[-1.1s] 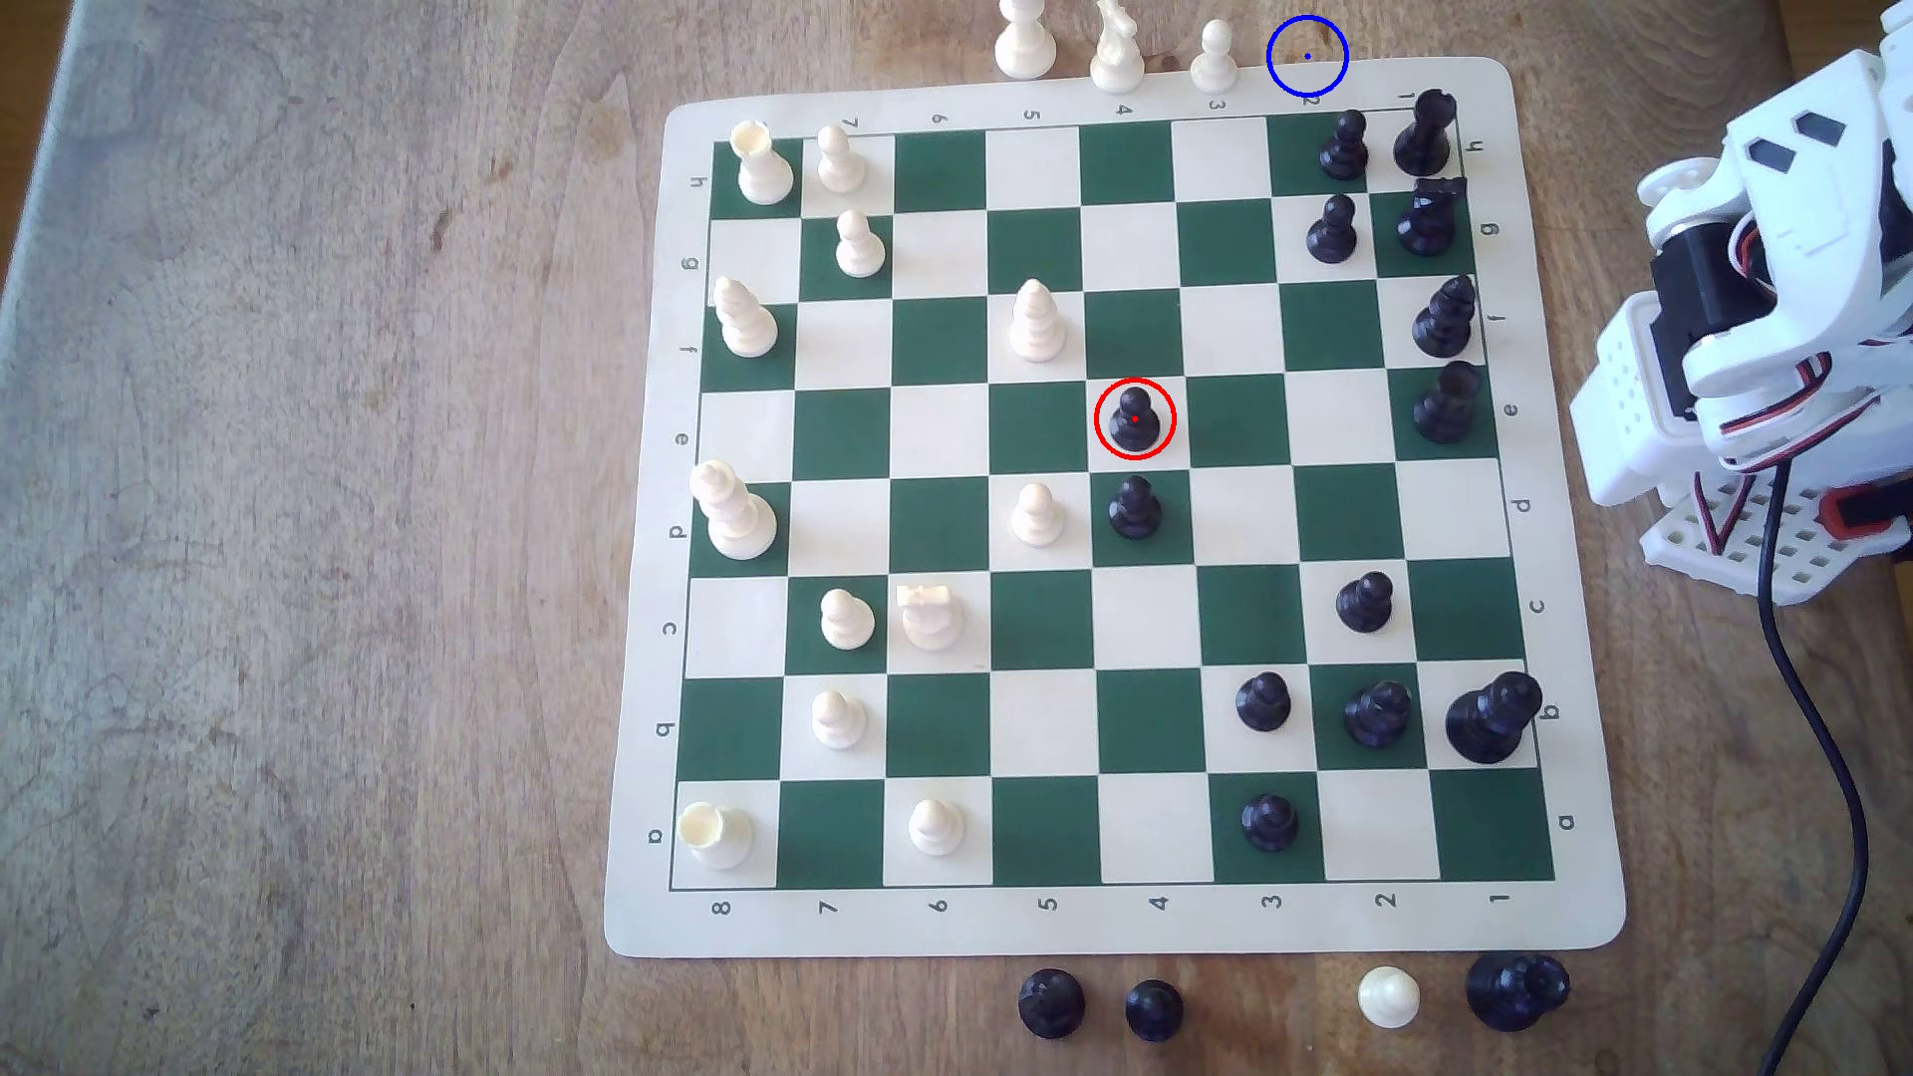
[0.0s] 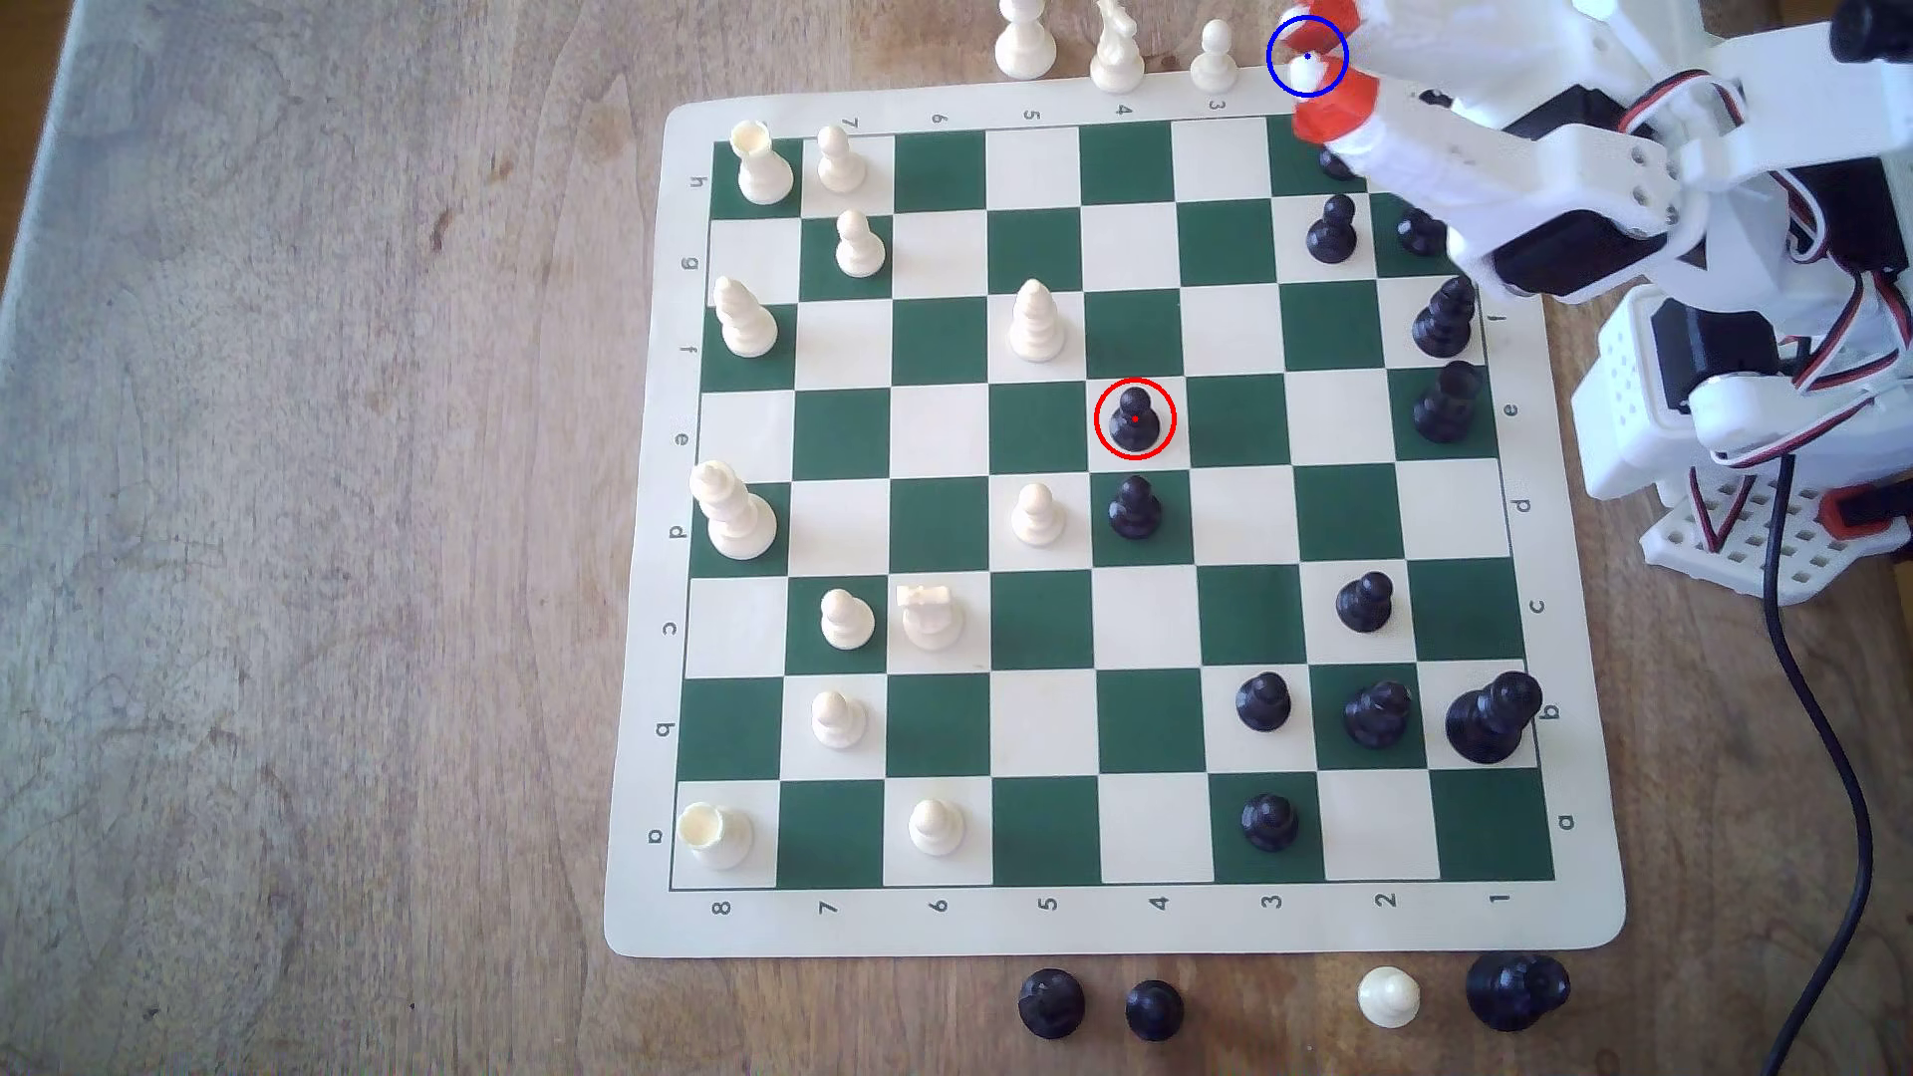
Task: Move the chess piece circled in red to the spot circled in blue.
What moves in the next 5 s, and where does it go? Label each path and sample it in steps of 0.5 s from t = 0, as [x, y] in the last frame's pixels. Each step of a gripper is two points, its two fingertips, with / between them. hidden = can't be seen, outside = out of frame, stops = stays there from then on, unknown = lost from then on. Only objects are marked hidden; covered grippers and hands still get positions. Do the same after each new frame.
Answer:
black pawn: [1136, 418] [1136, 418] [1136, 418] [1136, 418] [1136, 418] [1136, 418] hidden hidden hidden hidden [1130, 305]
gripper: [1246, 128]/[1245, 111] [1168, 297]/[1168, 295] [1162, 343]/[1162, 341] [1193, 386]/[1191, 362] [1150, 388]/[1148, 340] [1135, 402]/[1133, 355] [1112, 417]/[1111, 373] [1116, 428]/[1114, 388] [1116, 447]/[1113, 410] [1117, 446]/[1116, 424] [1126, 416]/[1126, 400]

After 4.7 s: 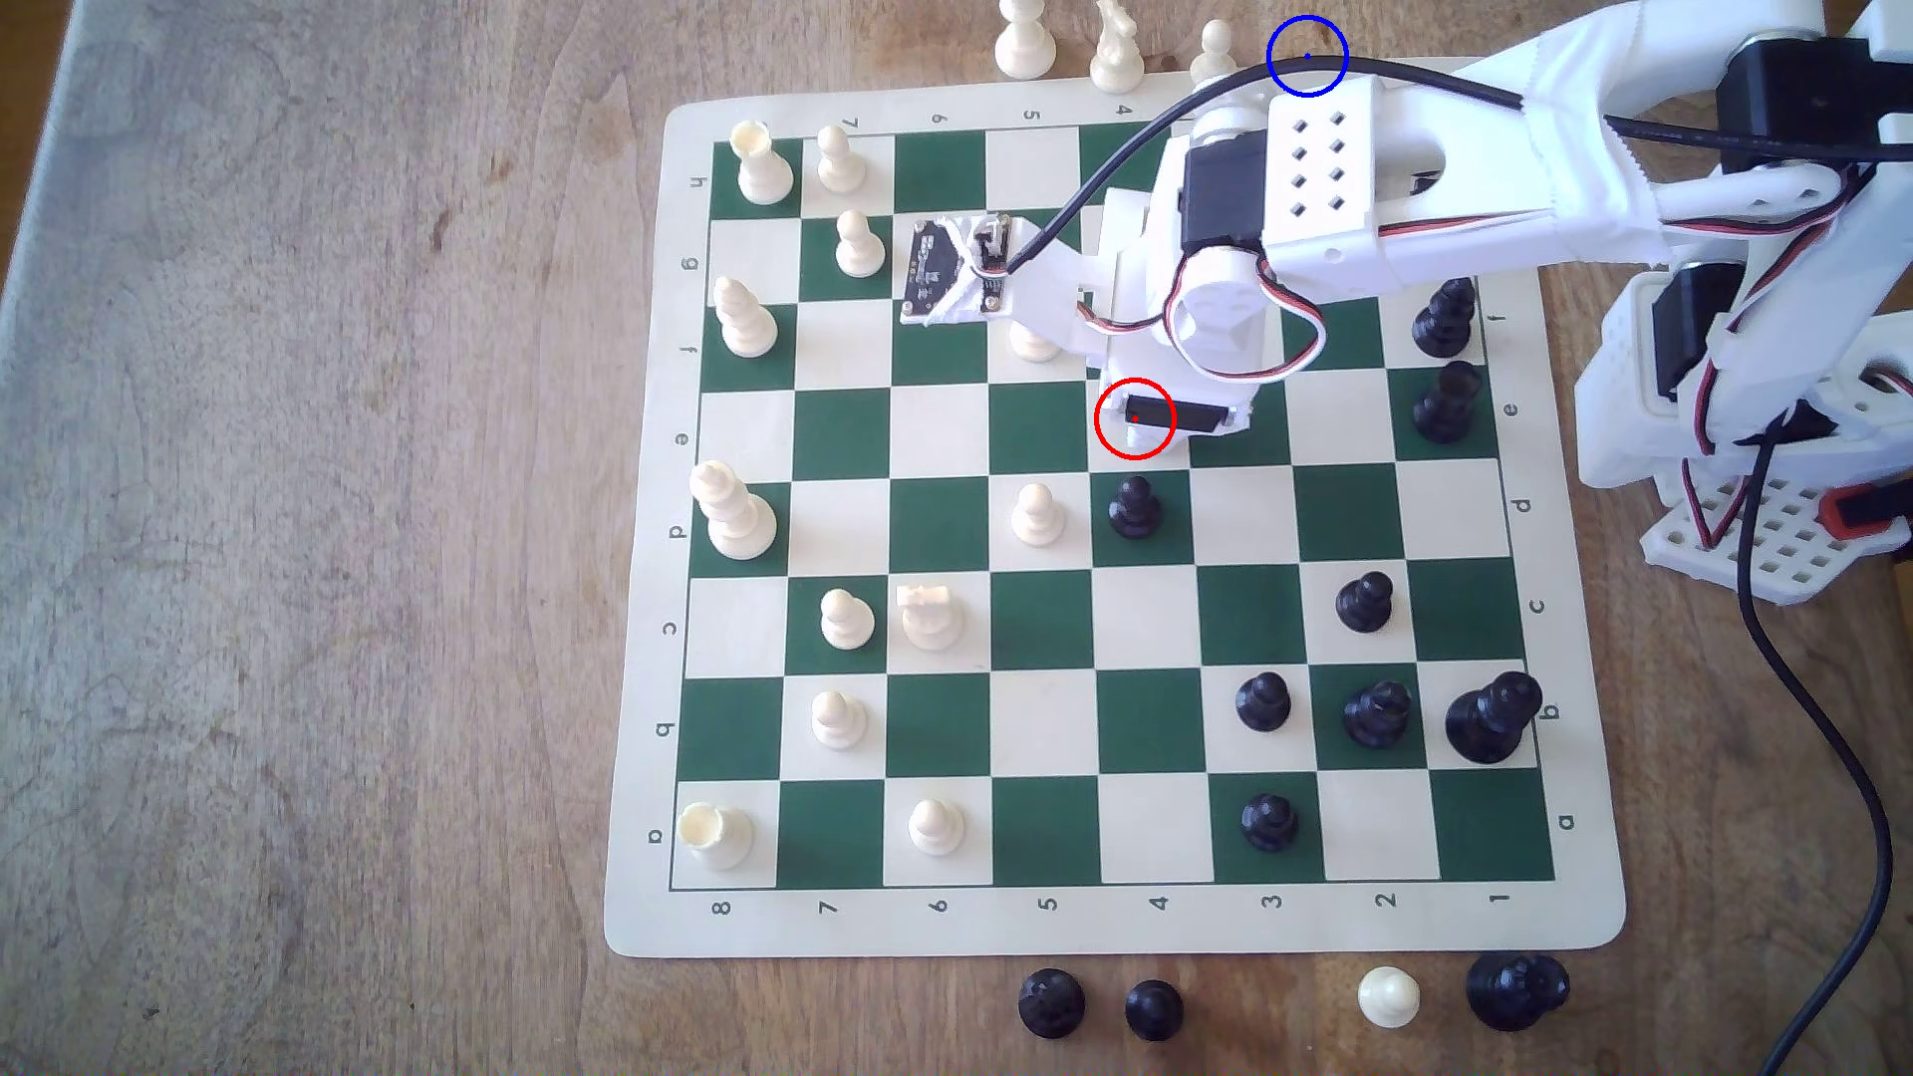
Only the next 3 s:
black pawn: hidden [1130, 305] [1249, 72] [1274, 67] [1299, 62] stops
gripper: [1137, 451]/[1136, 436] [1117, 325]/[1119, 310] [1225, 77]/[1234, 65] outside [1277, 49]/[1288, 40] [1272, 59]/[1283, 50] [1274, 65]/[1306, 38]

